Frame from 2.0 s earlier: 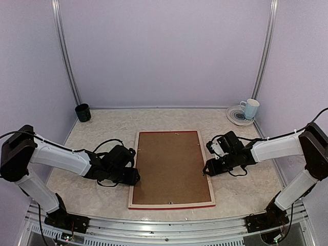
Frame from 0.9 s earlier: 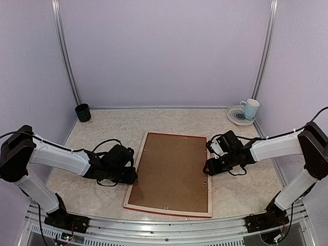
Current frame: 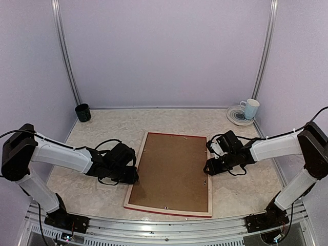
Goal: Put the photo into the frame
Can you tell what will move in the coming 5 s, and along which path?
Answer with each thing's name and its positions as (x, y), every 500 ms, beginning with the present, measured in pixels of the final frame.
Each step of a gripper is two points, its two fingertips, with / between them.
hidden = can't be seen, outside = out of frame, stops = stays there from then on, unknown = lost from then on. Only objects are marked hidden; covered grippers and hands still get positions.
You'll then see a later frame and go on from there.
wooden picture frame with brown backing: (172, 173) (173, 172) (172, 172) (172, 172) (170, 170) (168, 165) stops
robot's left gripper: (132, 178)/(138, 178) (133, 178)/(137, 178) (131, 177)/(139, 178) (128, 170)/(139, 170) (132, 167)/(143, 167) (131, 165)/(142, 164) (131, 163)/(144, 162) (128, 161)/(143, 159) stops
robot's right gripper: (204, 171)/(211, 169) (204, 170)/(211, 168) (203, 170)/(211, 168) (202, 170)/(211, 168) (197, 168)/(207, 166) (193, 156)/(203, 155) (197, 156)/(208, 154) (198, 164)/(209, 162) (199, 167)/(208, 165) stops

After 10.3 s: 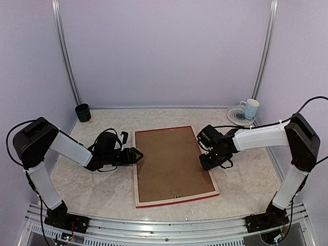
wooden picture frame with brown backing: (170, 164) (170, 164) (170, 164) (171, 163) (174, 160) stops
robot's left gripper: (132, 158)/(142, 156) (128, 158)/(141, 155) (128, 158)/(141, 155) (134, 155)/(147, 151) (142, 146)/(156, 142) (148, 138)/(162, 134) (134, 136)/(149, 130) (117, 151)/(132, 143) (115, 166)/(130, 158) (120, 174)/(136, 167) (124, 179)/(140, 172)
robot's right gripper: (203, 166)/(210, 164) (199, 163)/(213, 158) (199, 169)/(215, 165) (196, 174)/(211, 170) (197, 177)/(212, 173) (190, 185)/(204, 181) (195, 172)/(210, 167) (204, 141)/(221, 141) (209, 130)/(224, 133) (211, 127)/(224, 131) (208, 127)/(221, 131)

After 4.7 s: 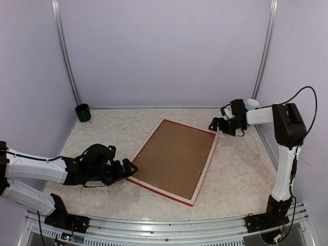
robot's left gripper: (121, 176)/(137, 169) (124, 181)/(140, 174) (123, 180)/(140, 173) (122, 174)/(138, 167) (120, 168)/(136, 160) (120, 164)/(136, 156) (122, 157)/(137, 149) (124, 151)/(139, 142) (125, 146)/(139, 138) (120, 151)/(135, 143) (116, 158)/(131, 151)
robot's right gripper: (209, 128)/(223, 131) (207, 127)/(220, 130) (206, 131)/(217, 134) (209, 136)/(221, 139) (211, 143)/(224, 145) (213, 152)/(227, 154) (215, 160)/(229, 161) (214, 167)/(229, 168) (209, 174)/(224, 173) (208, 162)/(225, 162) (209, 156)/(226, 155)

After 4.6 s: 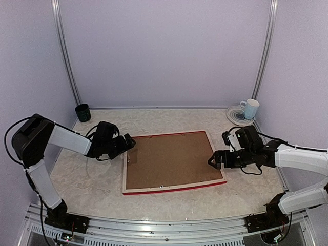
robot's left gripper: (120, 151)/(135, 143) (116, 158)/(131, 151) (119, 157)/(134, 152) (120, 156)/(135, 151) (121, 155)/(135, 150) stops
robot's right gripper: (208, 162)/(225, 162) (209, 156)/(226, 155) (209, 159)/(224, 158) (209, 157)/(220, 156) (210, 159)/(219, 158) (212, 159)/(218, 158) (212, 159)/(218, 158) (211, 158)/(218, 158) (211, 159)/(217, 158) (213, 159)/(217, 158) (213, 159)/(218, 158)

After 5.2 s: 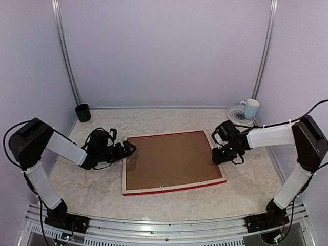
robot's left gripper: (122, 154)/(136, 148) (122, 154)/(136, 148) (122, 154)/(136, 148) (122, 154)/(136, 148) (118, 157)/(132, 151) (117, 160)/(133, 156) (117, 161)/(131, 158) (117, 162)/(129, 160) (118, 162)/(129, 160) (118, 162)/(129, 161) (118, 164)/(130, 163)

